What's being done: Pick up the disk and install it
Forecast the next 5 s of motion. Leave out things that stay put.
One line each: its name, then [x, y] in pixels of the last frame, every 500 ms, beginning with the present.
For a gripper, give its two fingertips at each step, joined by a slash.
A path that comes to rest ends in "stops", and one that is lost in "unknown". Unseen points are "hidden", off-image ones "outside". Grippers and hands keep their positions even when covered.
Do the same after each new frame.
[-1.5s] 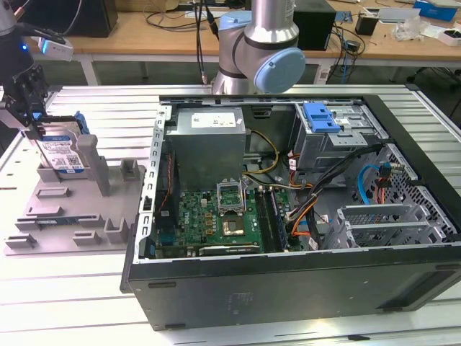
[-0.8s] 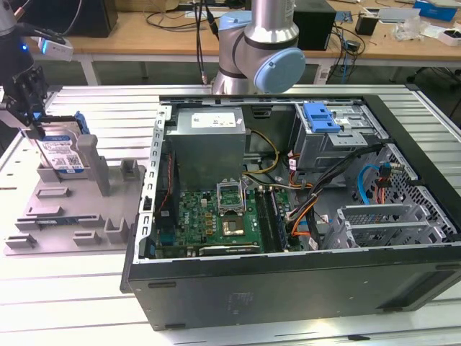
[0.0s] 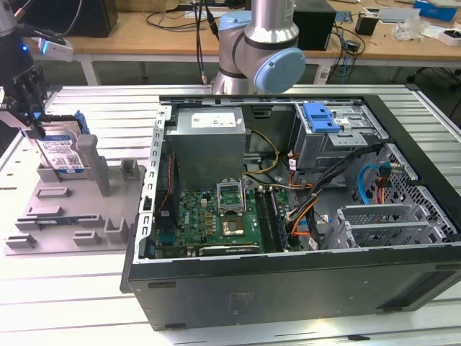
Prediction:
hard disk in blue caddy: [66, 149] [66, 149] [66, 149] [66, 149] [64, 146] [62, 144] [61, 141] [59, 139] [56, 134] [52, 127] [48, 120]
gripper: [42, 125]/[36, 135] [42, 126]/[36, 135] [42, 126]/[36, 135] [42, 126]/[36, 135] [42, 126]/[36, 135] [41, 124]/[35, 133] [39, 121]/[34, 130] [36, 116]/[30, 125] [34, 111]/[27, 120] [30, 104]/[24, 113] [26, 96]/[19, 105]

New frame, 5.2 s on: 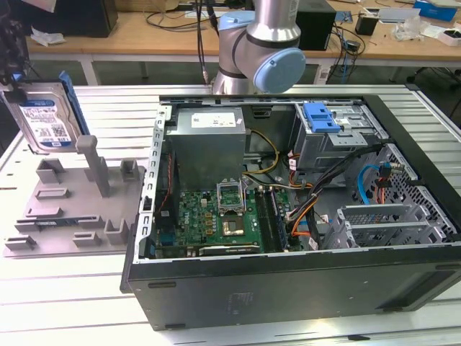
hard disk in blue caddy: [47, 118] [43, 106] [38, 95] [34, 83] [31, 75] [28, 67] [25, 59] [22, 52] [24, 52] [30, 55] [38, 58]
gripper: [24, 92]/[17, 101] [19, 81]/[12, 89] [13, 68]/[5, 76] [6, 53]/outside outside outside outside outside outside outside [5, 20]/outside

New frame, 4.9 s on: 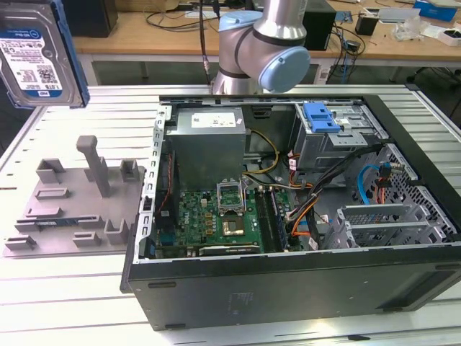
hard disk in blue caddy: [36, 58] [47, 62] [59, 65] [73, 69] [86, 72] [105, 76] [125, 80] [144, 84] [161, 88] [182, 92] [204, 96]
gripper: [4, 19]/outside [12, 24]/[3, 31] [24, 27]/[15, 35] [44, 30]/[35, 39] [63, 34]/[56, 43] [84, 38]/[77, 47] [101, 42]/[95, 51] [120, 45]/[115, 55] [139, 49]/[136, 59] [157, 53]/[155, 63] [179, 57]/[178, 67]

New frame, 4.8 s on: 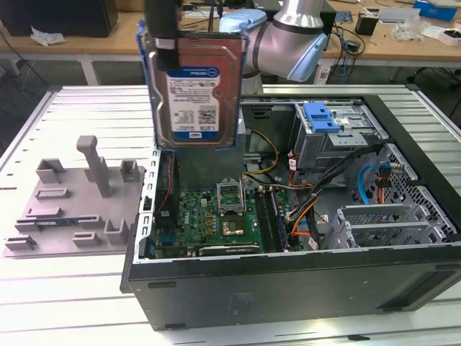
hard disk in blue caddy: [194, 94] [219, 100] [244, 106] [269, 112] [287, 115] [300, 117] [308, 118] stops
gripper: [169, 55]/[167, 65] [197, 60]/[197, 71] [226, 67]/[227, 78] [246, 71]/[249, 84] [269, 76]/[274, 89] [284, 79]/[290, 92] stops

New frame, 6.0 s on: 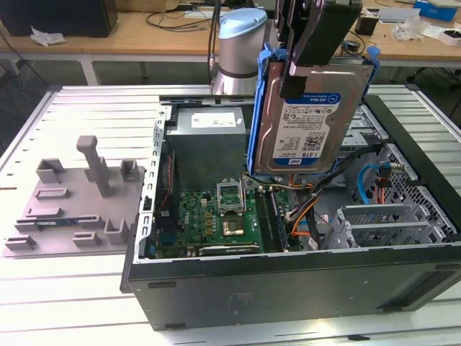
hard disk in blue caddy: [308, 118] [309, 121] [312, 128] [317, 136] [328, 139] [344, 141] [362, 143] [381, 144] [400, 145] [414, 146] [424, 146]
gripper: [284, 79]/[290, 92] [285, 80]/[290, 94] [287, 88]/[293, 103] [290, 95]/[296, 112] [300, 99]/[307, 116] [316, 101]/[324, 118] [337, 103]/[346, 121] [356, 105]/[367, 123] [380, 106]/[392, 124] [395, 107]/[408, 125] [406, 108]/[420, 125]

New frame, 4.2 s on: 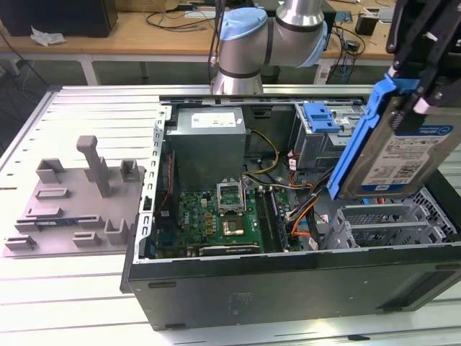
hard disk in blue caddy: [408, 146] [418, 146] [427, 146] [434, 146] [436, 147] [436, 148] [435, 149] [434, 149] [434, 150] stops
gripper: [386, 107]/[399, 125] [399, 107]/[413, 125] [411, 108]/[425, 126] [419, 109]/[433, 126] [419, 109]/[434, 127] [419, 110]/[433, 128] [418, 111]/[432, 129] [417, 113]/[431, 131] [416, 114]/[431, 132] stops

